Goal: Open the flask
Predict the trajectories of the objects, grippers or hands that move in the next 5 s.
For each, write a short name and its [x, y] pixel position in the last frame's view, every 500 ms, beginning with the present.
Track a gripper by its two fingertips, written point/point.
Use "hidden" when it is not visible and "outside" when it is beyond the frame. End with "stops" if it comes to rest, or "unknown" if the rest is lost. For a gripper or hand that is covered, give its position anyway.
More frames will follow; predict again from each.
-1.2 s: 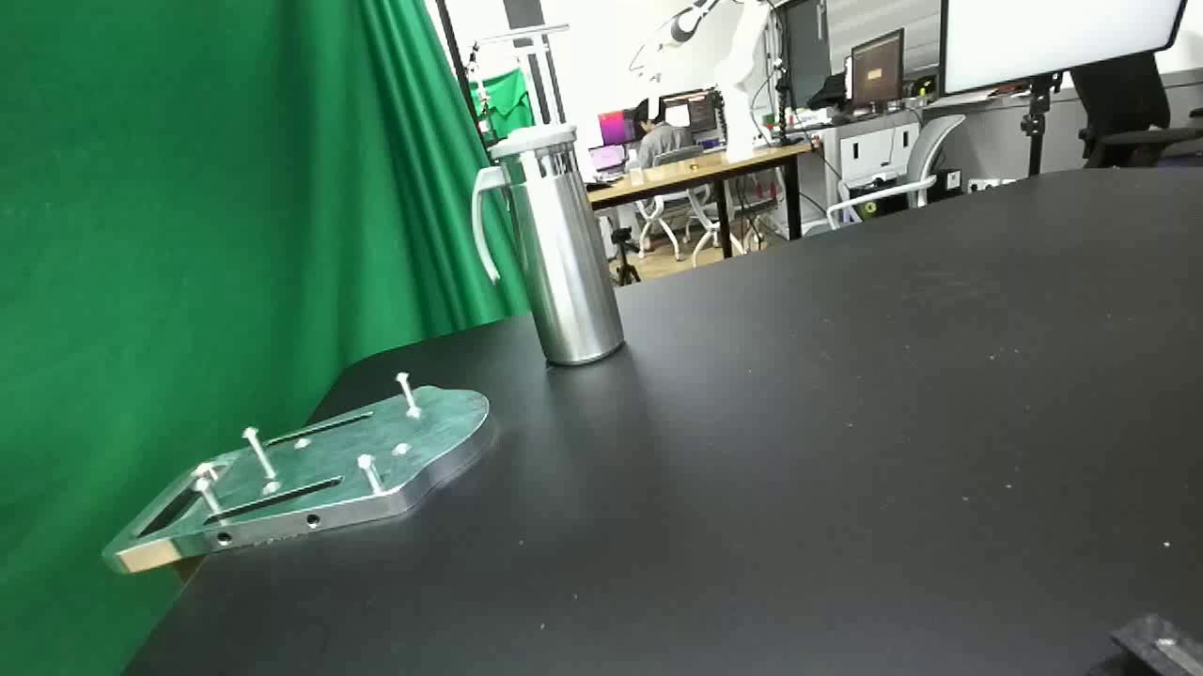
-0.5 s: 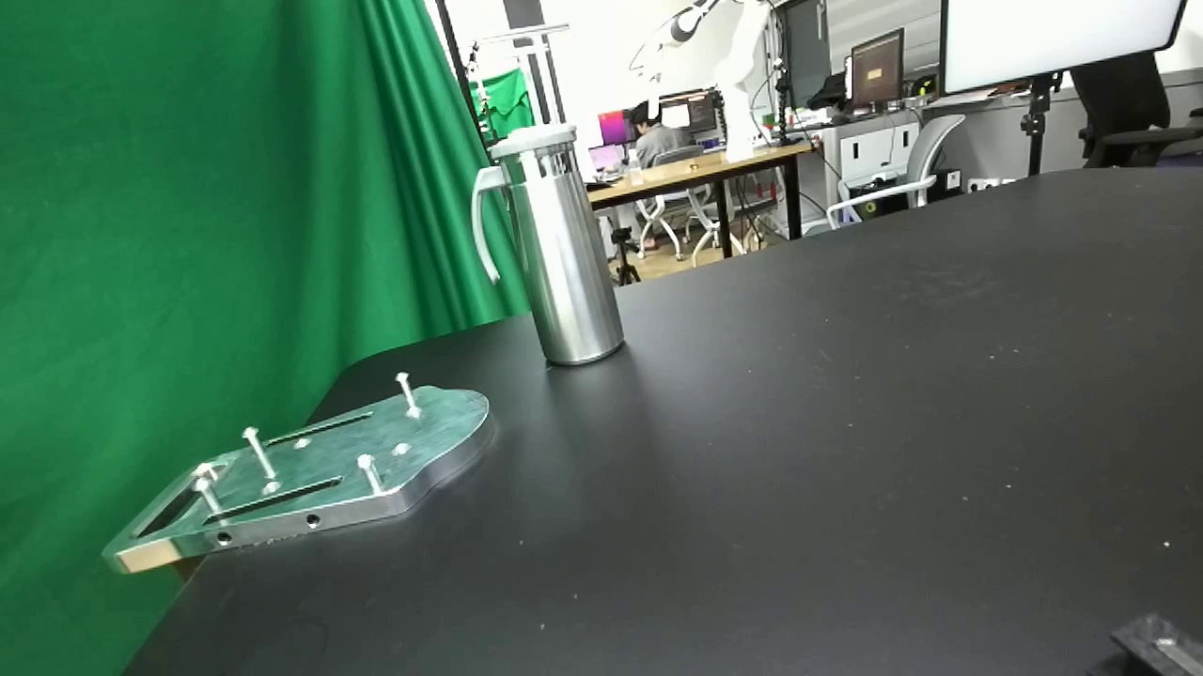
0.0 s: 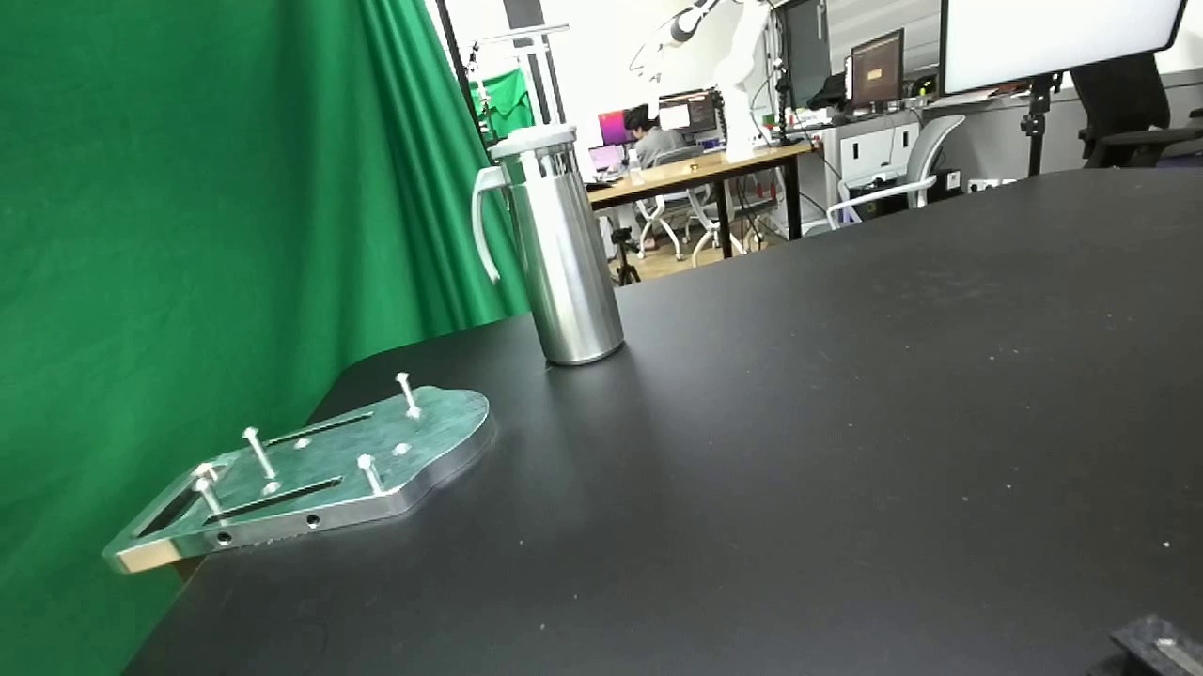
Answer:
gripper: outside outside [753, 8]/[737, 8] [732, 11]/[731, 11] [732, 11]/[731, 11] [649, 27]/[648, 27] [527, 76]/[526, 76] [518, 124]/[517, 124] [511, 137]/[510, 138] stops

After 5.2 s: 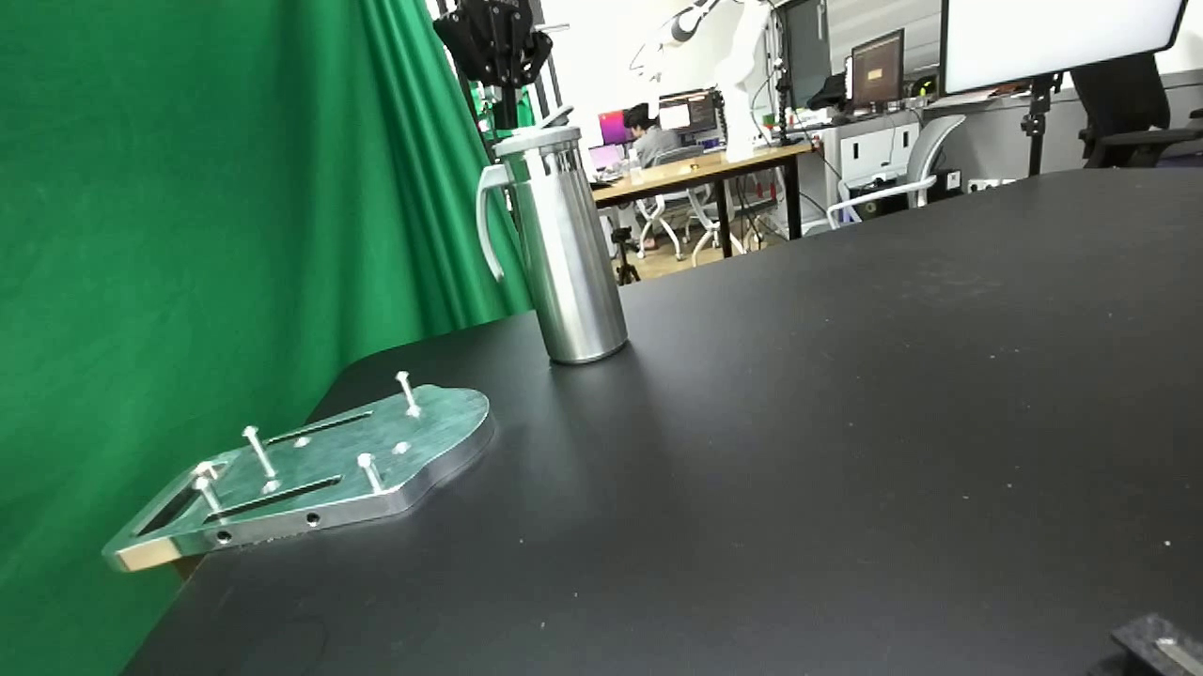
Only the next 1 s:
gripper: [508, 131]/[507, 131] [500, 40]/[493, 39] [577, 7]/outside

